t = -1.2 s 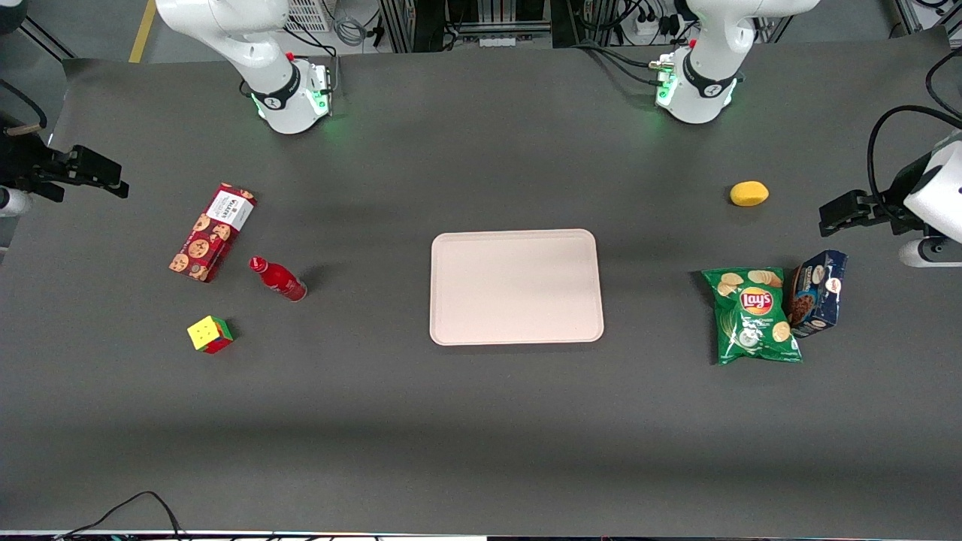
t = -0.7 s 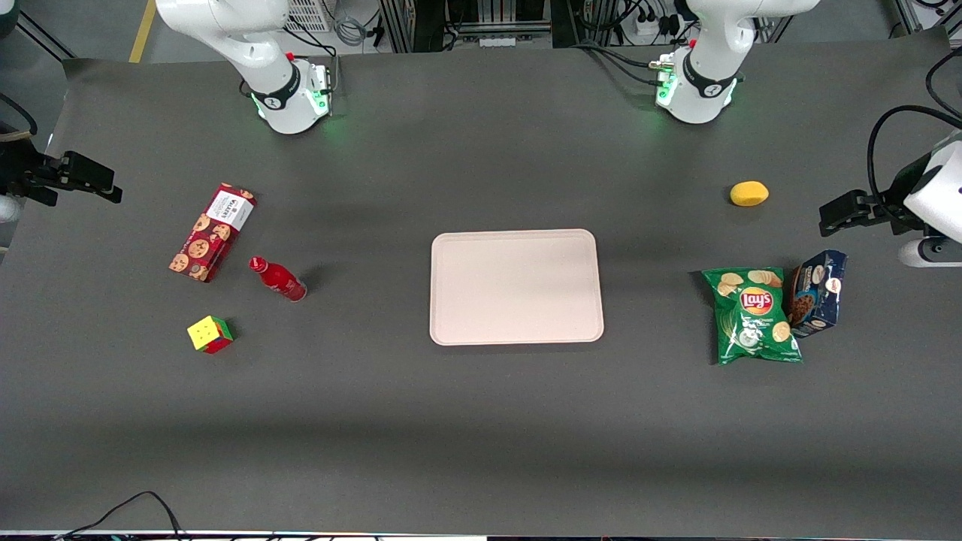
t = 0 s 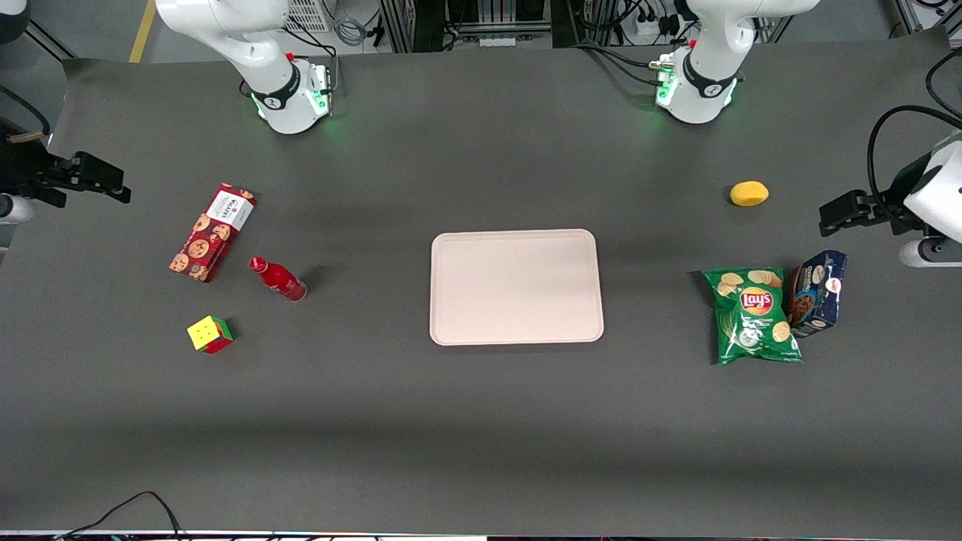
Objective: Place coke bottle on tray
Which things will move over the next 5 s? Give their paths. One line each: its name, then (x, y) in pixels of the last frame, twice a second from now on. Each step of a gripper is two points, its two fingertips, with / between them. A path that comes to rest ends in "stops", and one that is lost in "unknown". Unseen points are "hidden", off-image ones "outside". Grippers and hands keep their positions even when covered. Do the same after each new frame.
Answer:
red coke bottle: (280, 280) (280, 280) (280, 280) (280, 280) (280, 280) (280, 280) (280, 280) (280, 280) (268, 274) (226, 238) (272, 211)
gripper: (70, 203)/(128, 198) (136, 188)/(195, 174) (183, 237)/(234, 223) (224, 268)/(269, 256) (240, 282)/(282, 267) (245, 281)/(286, 267) (246, 279)/(284, 265) (258, 277)/(276, 271) (252, 272)/(271, 266) (188, 230)/(211, 221) (205, 211)/(229, 201)

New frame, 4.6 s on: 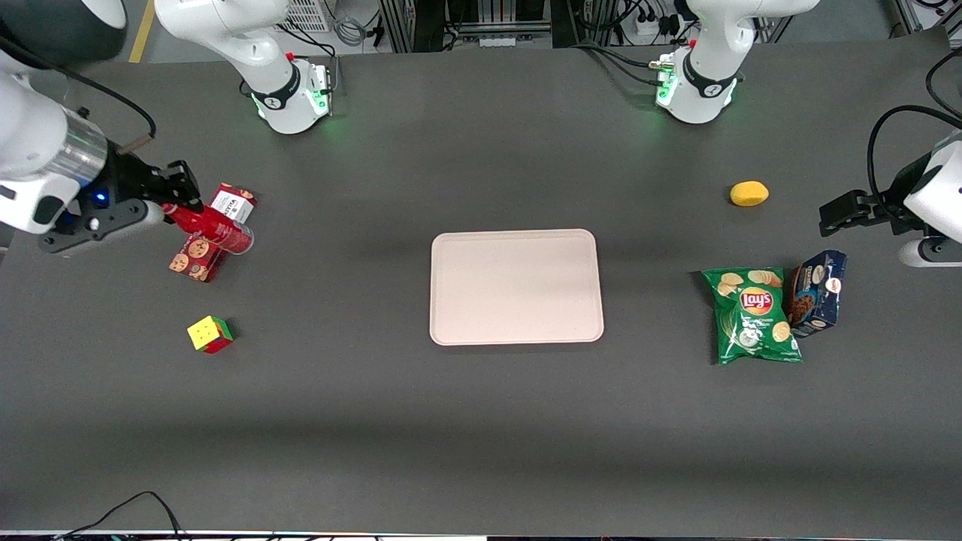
red coke bottle: (215, 228) (289, 206) (375, 185) (440, 209) (459, 243) (460, 263) (458, 272) stops
gripper: (176, 218)/(200, 209) (232, 205)/(256, 196) (355, 157)/(380, 153) (428, 199)/(451, 195) (445, 245)/(466, 242) (444, 261)/(463, 258) (443, 268)/(462, 266) (436, 271)/(465, 267) (429, 271)/(472, 266) (399, 251)/(449, 237) (215, 176)/(277, 166)

